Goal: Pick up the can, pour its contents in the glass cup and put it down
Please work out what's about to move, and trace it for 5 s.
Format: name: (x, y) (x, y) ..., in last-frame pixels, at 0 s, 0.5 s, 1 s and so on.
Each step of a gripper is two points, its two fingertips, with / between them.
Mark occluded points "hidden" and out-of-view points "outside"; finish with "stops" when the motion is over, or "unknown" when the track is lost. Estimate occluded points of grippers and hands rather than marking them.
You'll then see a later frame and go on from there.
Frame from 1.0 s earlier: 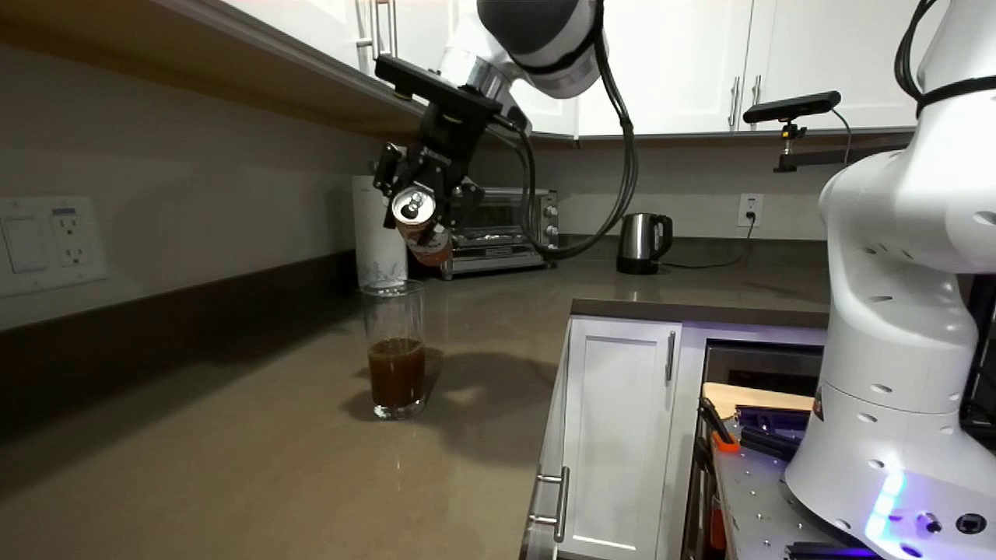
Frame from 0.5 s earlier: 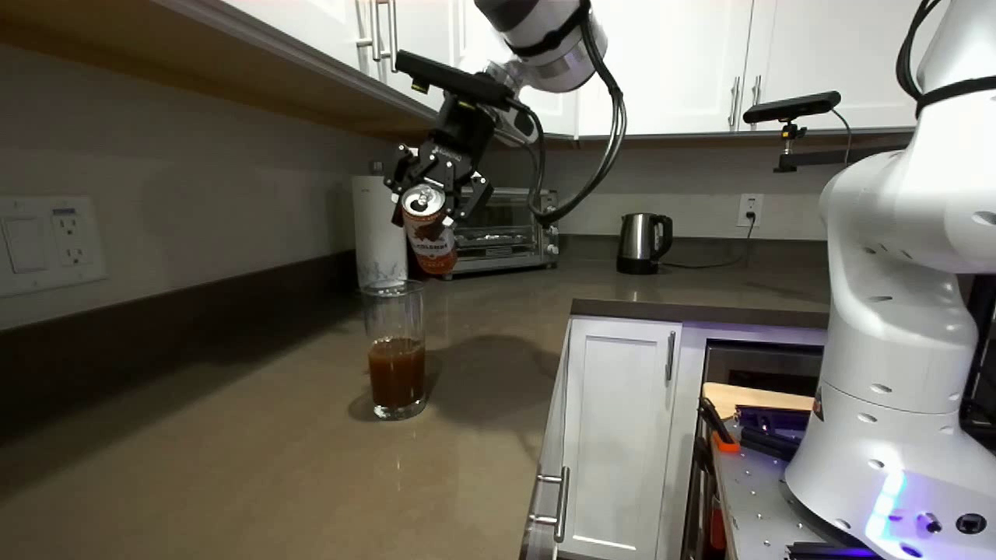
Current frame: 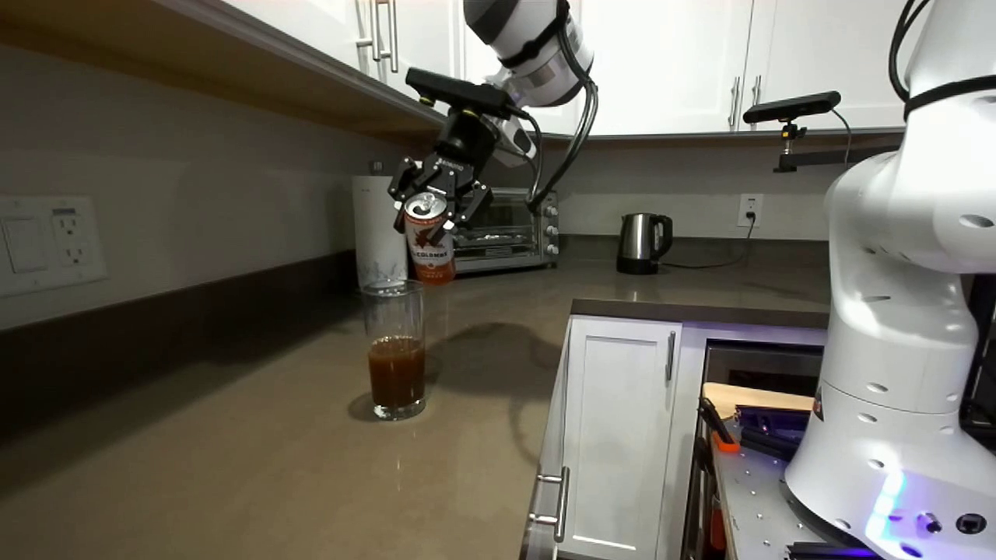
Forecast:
orange and white can: (431, 238) (435, 250) (438, 263) (438, 273) (431, 286) (428, 293) (429, 301) (431, 308) stops
gripper: (428, 248)/(398, 236) (426, 258)/(398, 247) (436, 264)/(409, 255) (436, 269)/(410, 262) (426, 280)/(401, 274) (424, 285)/(401, 280) (425, 293)/(403, 288) (427, 300)/(405, 295) (433, 303)/(407, 298) (446, 300)/(409, 292) (455, 289)/(418, 280)

